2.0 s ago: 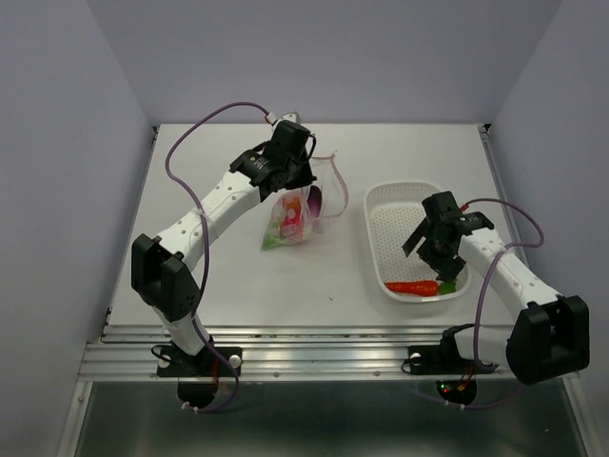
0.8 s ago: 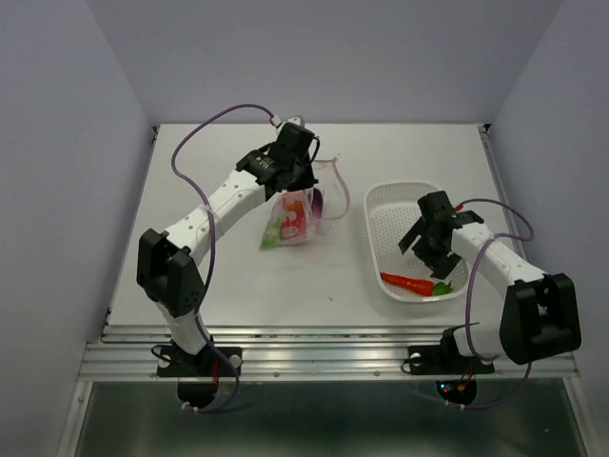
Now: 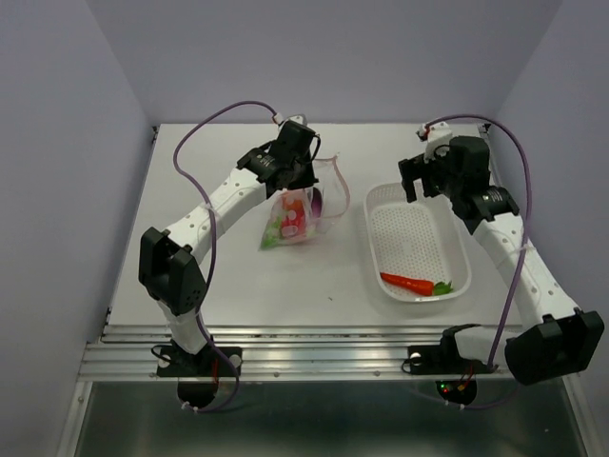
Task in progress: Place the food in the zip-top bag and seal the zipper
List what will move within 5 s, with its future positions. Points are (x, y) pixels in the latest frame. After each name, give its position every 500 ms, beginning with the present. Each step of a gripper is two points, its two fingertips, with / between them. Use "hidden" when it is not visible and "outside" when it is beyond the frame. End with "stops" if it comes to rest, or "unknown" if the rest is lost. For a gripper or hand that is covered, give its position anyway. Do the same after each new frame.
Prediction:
orange toy carrot with green leaves: (418, 285) (418, 285) (418, 285) (417, 283) (422, 268) (425, 202) (377, 133) (338, 168) (328, 197) hidden hidden
robot's left gripper: (310, 181)/(310, 181) (301, 189)/(301, 189) (303, 197)/(303, 197) (304, 193)/(304, 193) (304, 193)/(304, 193) (305, 191)/(305, 191) (310, 188)/(310, 188) (314, 186)/(314, 186) (314, 188)/(314, 188) (312, 183)/(312, 183) (311, 184)/(311, 184)
robot's right gripper: (401, 182)/(433, 166) (413, 207)/(417, 173) (407, 283)/(407, 255) (397, 285)/(401, 259) (399, 269)/(400, 261) (404, 198)/(409, 189) (367, 105)/(376, 100) (331, 149)/(339, 148) (321, 181)/(330, 180) (315, 203)/(324, 202) (305, 203)/(320, 202)

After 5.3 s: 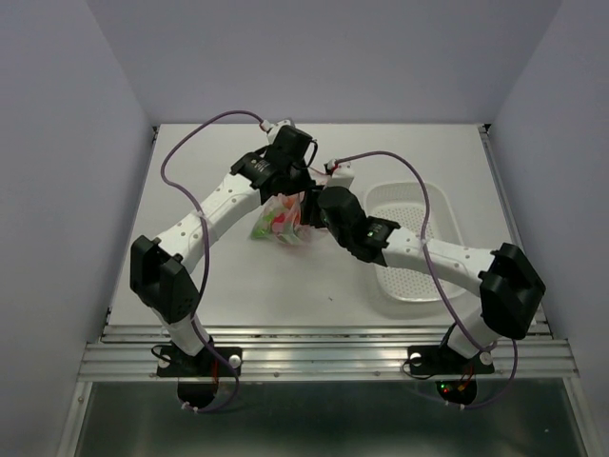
orange toy carrot with green leaves: hidden (303, 213) (297, 230) (294, 242) (295, 244) (296, 243) (299, 230) (304, 211) (303, 209) (298, 210) (292, 214)
clear zip-top bag with pink zipper: (296, 210) (296, 211) (293, 228) (291, 239) (291, 242) (290, 243) (295, 228) (309, 203) (310, 202) (308, 204) (302, 210)
purple toy eggplant: hidden hidden (300, 245) (299, 250) (299, 253) (299, 253) (304, 237) (324, 211) (329, 207) (325, 210) (318, 216)
red toy bell pepper: (283, 224) (281, 225) (281, 234) (282, 243) (282, 247) (280, 248) (285, 244) (315, 227) (322, 224) (321, 227) (312, 234)
round orange toy vegetable: (288, 202) (287, 204) hidden hidden hidden hidden hidden (341, 201) (345, 199) (344, 201) (339, 212)
green toy vegetable: (264, 227) (263, 227) (261, 237) (261, 244) (261, 247) (259, 248) (265, 247) (294, 240) (307, 237) (307, 240) (298, 245)
robot's left gripper: (307, 185)/(307, 185) (304, 189)/(304, 189) (305, 204)/(305, 204) (300, 218)/(300, 218) (301, 222)/(301, 222) (300, 224)/(300, 224) (290, 222)/(304, 225) (288, 182)/(319, 191) (284, 142)/(319, 154) (305, 150)/(334, 169) (317, 157)/(332, 167)
robot's right gripper: (300, 203)/(320, 201) (305, 199)/(334, 177) (344, 193)/(356, 154) (347, 226)/(343, 189) (324, 230)/(316, 208) (318, 221)/(318, 220) (319, 200)/(319, 200) (323, 167)/(323, 167) (323, 165)/(323, 165) (319, 170)/(319, 170) (316, 178)/(316, 178)

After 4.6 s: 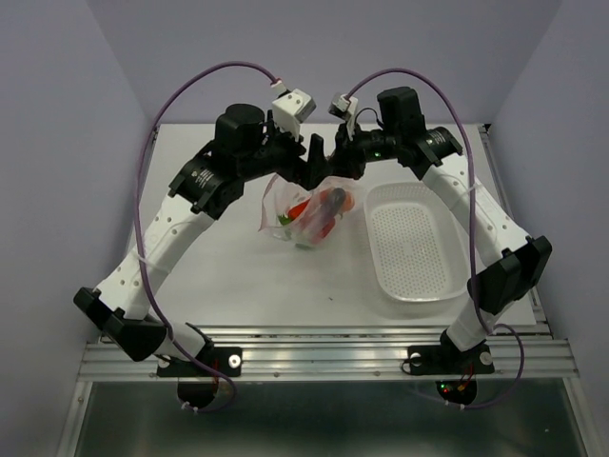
orange toy carrot with green leaves: (297, 210) (291, 215) (292, 213) (297, 210) (300, 207) (304, 203) (297, 182) (297, 145) (295, 161) (289, 195) (288, 202)
clear zip-top bag with pink zipper: (308, 205) (301, 211) (303, 211) (309, 208) (314, 200) (319, 192) (313, 173) (307, 142) (298, 165) (291, 200) (290, 208)
purple toy eggplant: (324, 210) (317, 218) (315, 220) (313, 221) (317, 214) (321, 207) (313, 188) (312, 153) (307, 167) (305, 195) (304, 201)
red toy bell pepper: (321, 228) (309, 235) (308, 236) (305, 236) (311, 230) (316, 224) (308, 207) (304, 168) (299, 167) (296, 179) (296, 181)
round orange toy vegetable: (344, 201) (338, 214) (336, 215) (340, 226) (344, 216) (349, 207) (342, 197) (339, 161) (330, 161) (326, 177) (325, 180)
green toy vegetable: (306, 241) (296, 246) (296, 246) (297, 245) (304, 240) (311, 235) (308, 220) (307, 177) hidden (299, 164) (299, 164)
robot's left gripper: (307, 150)/(333, 168) (320, 160)/(330, 166) (323, 167)/(326, 169) (307, 173)/(311, 175) (284, 183)/(287, 183) (257, 194)/(261, 193) (246, 188)/(250, 187) (237, 93)/(241, 92) (222, 184)/(246, 179) (185, 224)/(217, 208) (178, 199)/(210, 178)
robot's right gripper: (319, 172)/(319, 172) (316, 179)/(316, 179) (318, 178)/(318, 178) (328, 169)/(328, 169) (339, 155)/(339, 155) (335, 149)/(335, 149) (335, 141)/(335, 141) (331, 89)/(331, 89) (311, 187)/(311, 186) (324, 235)/(316, 201) (382, 163)/(418, 169)

